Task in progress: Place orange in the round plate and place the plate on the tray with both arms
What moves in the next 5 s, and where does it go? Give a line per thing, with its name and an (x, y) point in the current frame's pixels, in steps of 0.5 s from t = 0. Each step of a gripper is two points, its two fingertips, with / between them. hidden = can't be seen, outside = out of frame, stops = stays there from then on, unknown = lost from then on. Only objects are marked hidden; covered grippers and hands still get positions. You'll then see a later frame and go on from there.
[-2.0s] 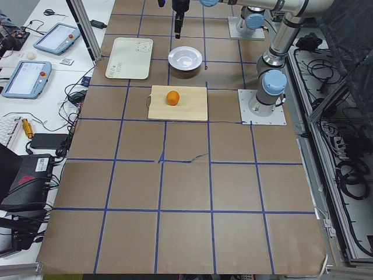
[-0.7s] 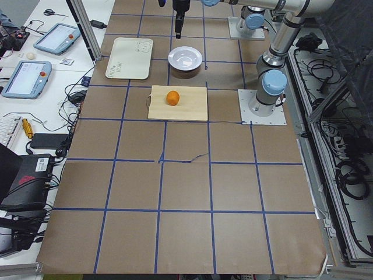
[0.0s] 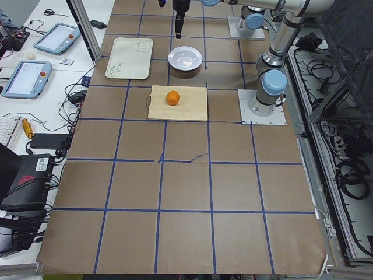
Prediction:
orange: (173, 98) (173, 98) (173, 98) (173, 98) (173, 98) (173, 98) (173, 98) (173, 91) (175, 77) (187, 53) (188, 55)
robot's left gripper: (179, 39)/(181, 29) (179, 40)/(181, 29) (178, 40)/(180, 30) (170, 59)/(172, 48) (154, 83)/(157, 73) (161, 101)/(164, 90) (172, 105)/(175, 95) (173, 104)/(175, 95) (175, 83)/(176, 74) (188, 61)/(187, 53) (190, 65)/(189, 56)

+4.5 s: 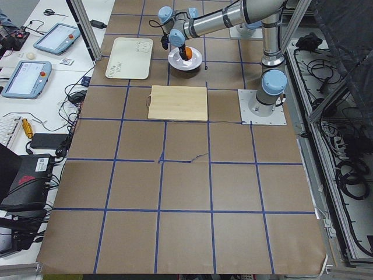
robot's left gripper: (188, 61)/(187, 53) (190, 65)/(189, 56) (183, 59)/(181, 48) (171, 40)/(170, 29) (173, 38)/(173, 28) (179, 44)/(180, 33) (176, 43)/(177, 31) stops
robot's right gripper: outside outside (177, 1)/outside (175, 15)/(176, 12) (175, 31)/(175, 29) (177, 45)/(175, 44) (180, 53)/(178, 51) (180, 54)/(179, 53) (181, 55)/(179, 54) stops

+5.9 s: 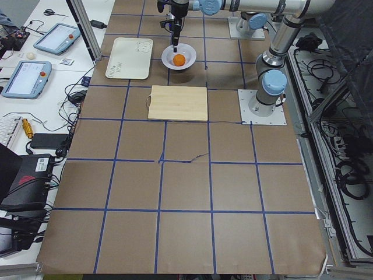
orange: (179, 60) (163, 51) (147, 49) (131, 51) (127, 54) (130, 57) stops
white round plate: (179, 56) (164, 49) (150, 47) (134, 49) (130, 52) stops
robot's right gripper: (176, 54)/(176, 54) (165, 47)/(165, 47) (144, 42)/(144, 42) (131, 46)/(132, 46) (132, 49)/(132, 49) (132, 49)/(134, 48) (131, 39)/(134, 38) (141, 24)/(144, 20) (158, 6)/outside outside outside

